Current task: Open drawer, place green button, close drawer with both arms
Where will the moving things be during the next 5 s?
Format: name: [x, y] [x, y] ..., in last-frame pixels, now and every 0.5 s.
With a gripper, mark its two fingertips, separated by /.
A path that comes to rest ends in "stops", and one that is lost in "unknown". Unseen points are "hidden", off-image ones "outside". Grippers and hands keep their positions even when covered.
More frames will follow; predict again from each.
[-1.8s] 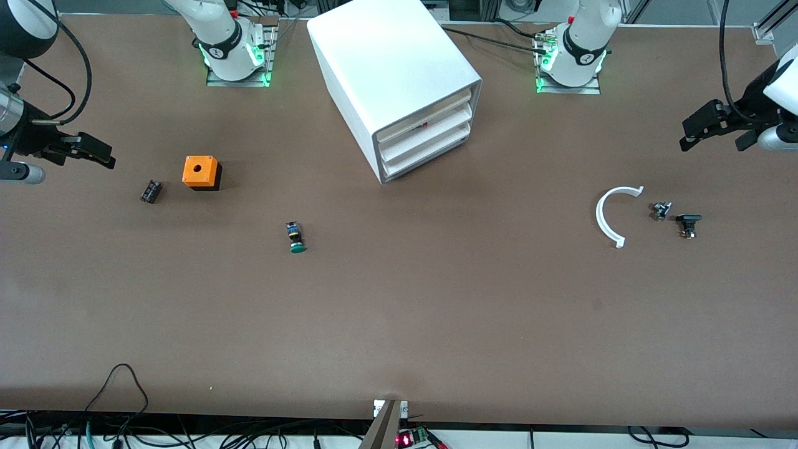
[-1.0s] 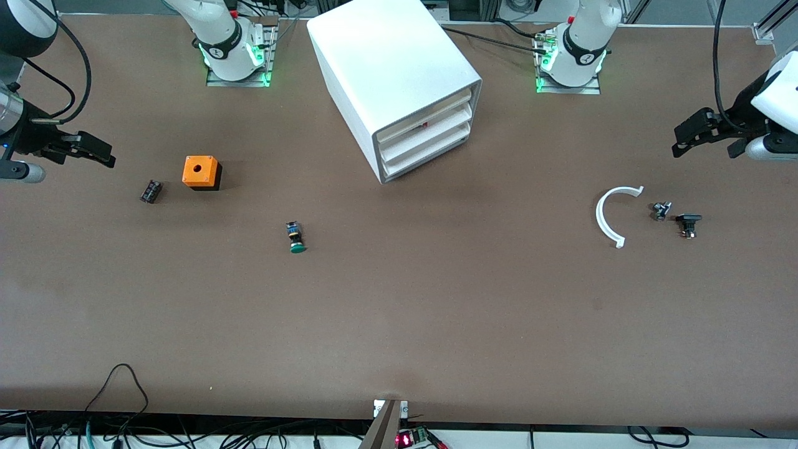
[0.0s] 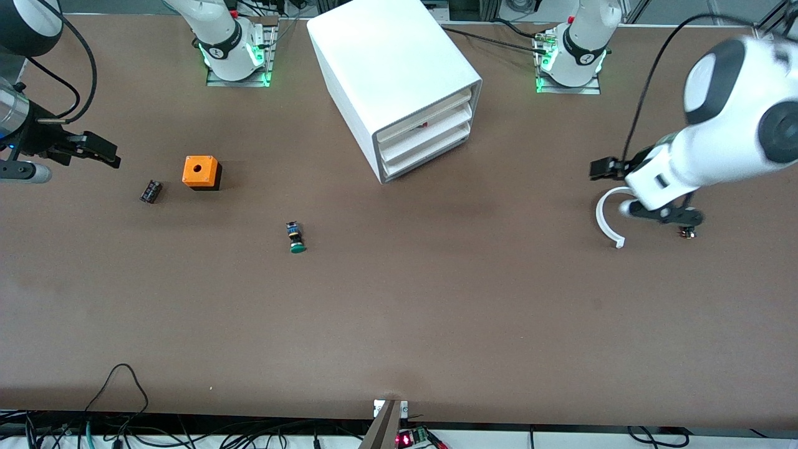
green push button: [295, 237] [295, 237] [295, 237] [295, 237] [295, 237] [295, 237] [296, 240] [297, 244] [307, 246] [349, 232] [406, 200]
white bottom drawer: [407, 128] [407, 128] [407, 128] [411, 134] [422, 147] [433, 160] [437, 165] stops
robot's left gripper: [590, 176]/[631, 183] [517, 174]/[544, 179] [459, 152]/[478, 163] [432, 138]/[450, 147] [434, 142]/[441, 145] [458, 174]/[463, 176] [469, 194]/[480, 199] [511, 205]/[539, 223] [580, 197]/[615, 217] [655, 157]/[705, 168] [672, 158]/[722, 161]
robot's right gripper: [71, 161]/[117, 164] [128, 181]/[172, 177] [207, 211]/[245, 203] [251, 231]/[285, 221] [271, 243]/[303, 233] [280, 240]/[311, 230] [282, 238]/[308, 229] [290, 240]/[301, 236] [288, 249]/[300, 243] [335, 238]/[343, 227] [399, 210]/[402, 197]

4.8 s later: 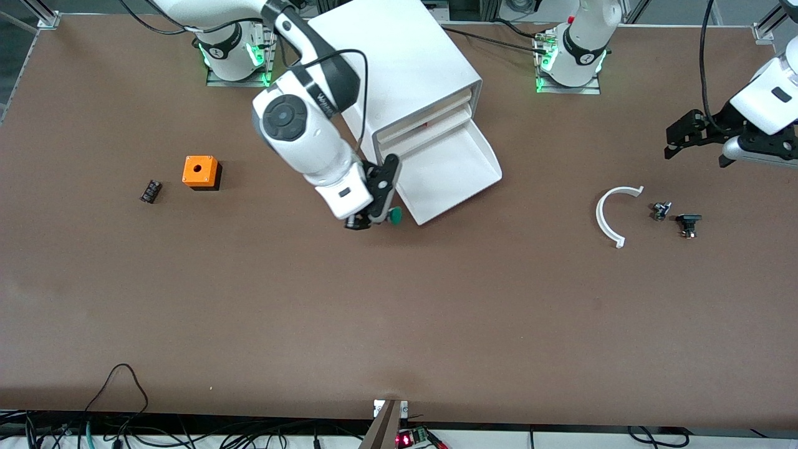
green push button: [385, 217] [425, 184] [438, 171] [439, 169] [439, 171] [439, 171] [439, 171] [439, 171] [439, 171] [439, 171] [432, 161]
robot's left gripper: [667, 155]/[717, 163] [673, 157]/[722, 159] [697, 165]/[747, 163] [683, 174]/[731, 173] [680, 177]/[728, 176] [674, 176]/[722, 177] [658, 176]/[706, 179] [579, 201]/[622, 194] [524, 226]/[557, 214] [480, 226]/[509, 214] [459, 209]/[486, 195]
robot's right gripper: [374, 223]/[379, 210] [419, 194]/[419, 181] [435, 178]/[432, 167] [436, 177]/[433, 166] [447, 181]/[442, 154] [411, 213]/[418, 177] [290, 244]/[330, 219] [210, 232]/[257, 233] [88, 214]/[138, 228] [39, 198]/[88, 205] [54, 175]/[101, 179]

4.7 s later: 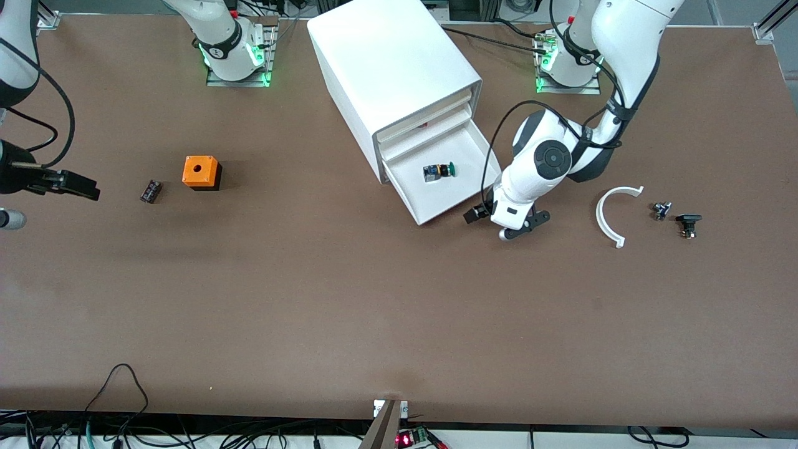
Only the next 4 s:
green push button: [439, 171] [428, 154] [420, 142] hidden hidden hidden hidden hidden hidden
white bottom drawer: [440, 170] [428, 153] [417, 139] [411, 133] [407, 128] stops
robot's left gripper: [469, 220]/[496, 206] [456, 202]/[483, 189] [436, 171]/[465, 163] [432, 159]/[461, 152] [433, 157]/[463, 150] [493, 207]/[520, 192] [613, 199]/[646, 184] [679, 164]/[723, 151] [676, 165]/[721, 153]
robot's right gripper: [47, 189]/[95, 195] [56, 169]/[103, 173] [58, 170]/[105, 174] [58, 171]/[105, 174] [57, 170]/[105, 173] [58, 170]/[105, 172] [58, 169]/[105, 172] [55, 166]/[102, 170] [56, 157]/[103, 161]

